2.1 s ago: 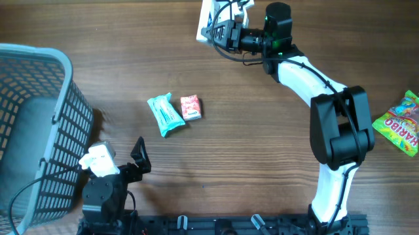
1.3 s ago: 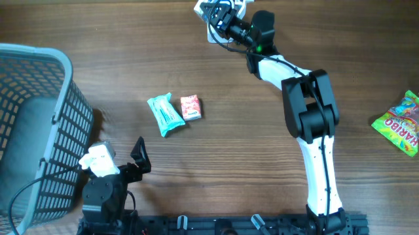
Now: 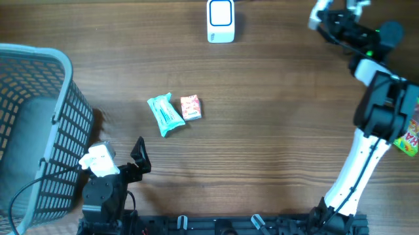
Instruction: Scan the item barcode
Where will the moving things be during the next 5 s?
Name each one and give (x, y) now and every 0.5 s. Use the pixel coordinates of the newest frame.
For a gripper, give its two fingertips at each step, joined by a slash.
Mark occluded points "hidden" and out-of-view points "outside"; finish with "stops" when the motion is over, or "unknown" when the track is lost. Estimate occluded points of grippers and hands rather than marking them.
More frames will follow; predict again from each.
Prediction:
white sachet: (319, 12) (396, 58) (394, 57) stops
small red packet: (191, 108) (191, 108) (191, 108) (191, 108) (191, 108) (194, 111) (197, 111) (179, 85) (179, 74) (184, 44) (190, 15)
robot's left gripper: (106, 148)/(139, 140) (106, 148)/(139, 140) (106, 148)/(139, 140) (106, 148)/(139, 140) (106, 148)/(139, 140) (106, 148)/(139, 140) (106, 148)/(139, 140) (108, 155)/(140, 147) (110, 160)/(142, 152) stops
robot's right gripper: (321, 15)/(316, 21) (398, 52)/(389, 71) (333, 7)/(339, 27) (172, 102)/(202, 99) (187, 111)/(207, 110) (190, 113)/(201, 113) (214, 114)/(217, 115) (185, 87)/(185, 87) (184, 84)/(184, 84) (172, 30)/(172, 29) (195, 7)/(196, 6)

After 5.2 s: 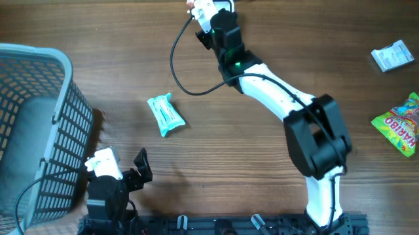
small red packet: (192, 3) (220, 3) (228, 5) (344, 21) (397, 91) stops
teal packet: (166, 114) (166, 114) (166, 114) (166, 114) (166, 114) (166, 114) (166, 114) (166, 114) (166, 111) (173, 99) (188, 96)
robot's right gripper: (208, 9)/(209, 8) (225, 3)/(226, 2) (232, 9)/(232, 9) (346, 26)/(347, 26) (387, 86)/(404, 83) (332, 16)/(352, 16) (211, 28)/outside (159, 99)/(177, 84) (161, 121)/(174, 114) (169, 102)/(170, 103) (200, 96)/(201, 97)

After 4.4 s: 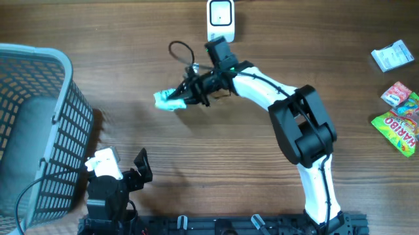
teal packet: (170, 100) (185, 97) (195, 83) (192, 31) (209, 21) (265, 52) (369, 107) (371, 104) stops
robot's right gripper: (169, 102)/(169, 103) (198, 97)/(199, 97) (192, 91)/(192, 92) (191, 12)/(192, 13) (212, 20)/(212, 21) (269, 41)/(269, 42) (364, 76)/(380, 102) (382, 95)/(414, 121) (360, 137)/(397, 144) (316, 113)/(345, 116) (311, 116)/(340, 121)

